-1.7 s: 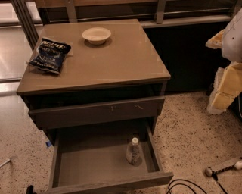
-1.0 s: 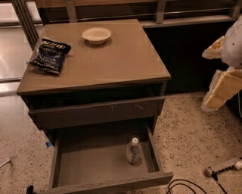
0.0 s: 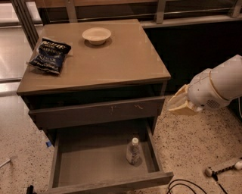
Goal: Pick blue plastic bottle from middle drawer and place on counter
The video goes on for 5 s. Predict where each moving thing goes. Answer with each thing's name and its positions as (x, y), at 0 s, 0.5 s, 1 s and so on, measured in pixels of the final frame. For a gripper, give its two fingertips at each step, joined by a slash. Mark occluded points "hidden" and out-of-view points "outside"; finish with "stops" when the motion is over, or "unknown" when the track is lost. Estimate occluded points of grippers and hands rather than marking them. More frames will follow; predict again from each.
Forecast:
robot gripper: (168, 106)/(168, 110) (169, 107)/(169, 111) (167, 112)/(168, 116) (164, 118)/(164, 122) (161, 123)/(161, 127) (158, 128)/(158, 131) (154, 134)/(154, 138) (149, 140)/(150, 143) (148, 136)/(148, 152) (146, 131)/(146, 159) (142, 133)/(142, 159)

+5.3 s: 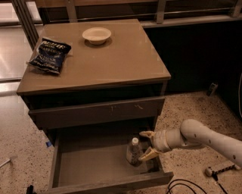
clear plastic water bottle: (133, 152) (133, 152) (133, 152) (134, 154) (134, 154) (130, 143) (128, 126) (128, 122) (129, 119) (125, 92) (125, 78)
robot gripper: (140, 134)/(139, 160) (134, 137)/(135, 159) (129, 140)/(131, 158) (129, 141)/(131, 158) (129, 141)/(130, 158) (125, 131)/(127, 149) (123, 113)/(124, 131) (123, 108)/(122, 128) (123, 104)/(122, 124) (119, 75)/(117, 98) (120, 60)/(117, 82)

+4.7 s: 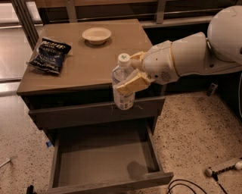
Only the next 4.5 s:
clear plastic water bottle: (124, 83) (125, 75) (127, 67) (127, 57) (124, 42) (121, 44) (118, 48) (116, 49) stops
robot gripper: (118, 65)/(116, 89) (121, 58)/(118, 79) (123, 51)/(120, 68) (124, 42)/(120, 56) (120, 29)/(117, 41) (117, 32)/(113, 44) (114, 35)/(111, 47) stops

